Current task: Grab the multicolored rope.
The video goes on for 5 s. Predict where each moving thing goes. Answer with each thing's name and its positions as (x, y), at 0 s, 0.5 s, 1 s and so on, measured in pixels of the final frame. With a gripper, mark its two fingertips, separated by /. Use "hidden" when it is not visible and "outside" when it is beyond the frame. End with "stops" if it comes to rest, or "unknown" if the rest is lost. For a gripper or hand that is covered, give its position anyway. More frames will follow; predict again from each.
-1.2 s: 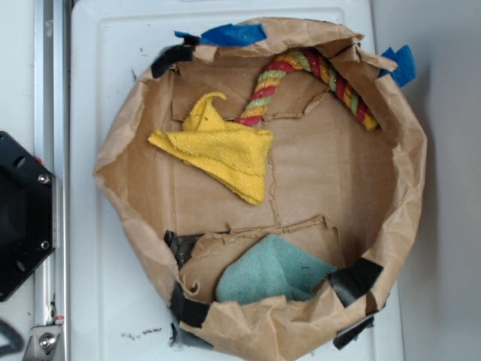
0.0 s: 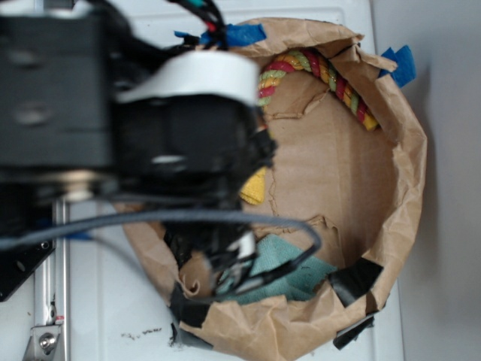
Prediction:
robot's right gripper: (202, 147)/(233, 236) (249, 137)/(283, 208) (252, 124)/(286, 186) (285, 98)/(321, 157) (296, 96)/(329, 154) (293, 97)/(326, 154) (270, 91)/(307, 144) (254, 79)/(293, 130) (247, 77)/(286, 128) (249, 80)/(286, 131) (255, 90)/(286, 131)

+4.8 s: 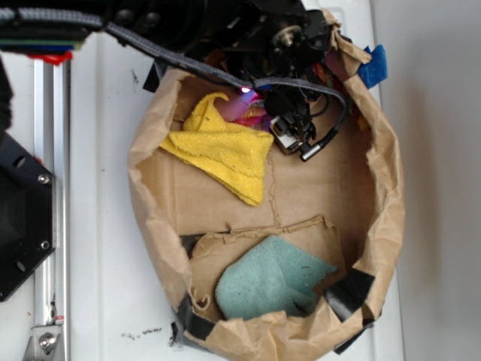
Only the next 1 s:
robot's right gripper: (252, 88)/(288, 135) (259, 95)/(282, 126) (258, 99)/(276, 123)

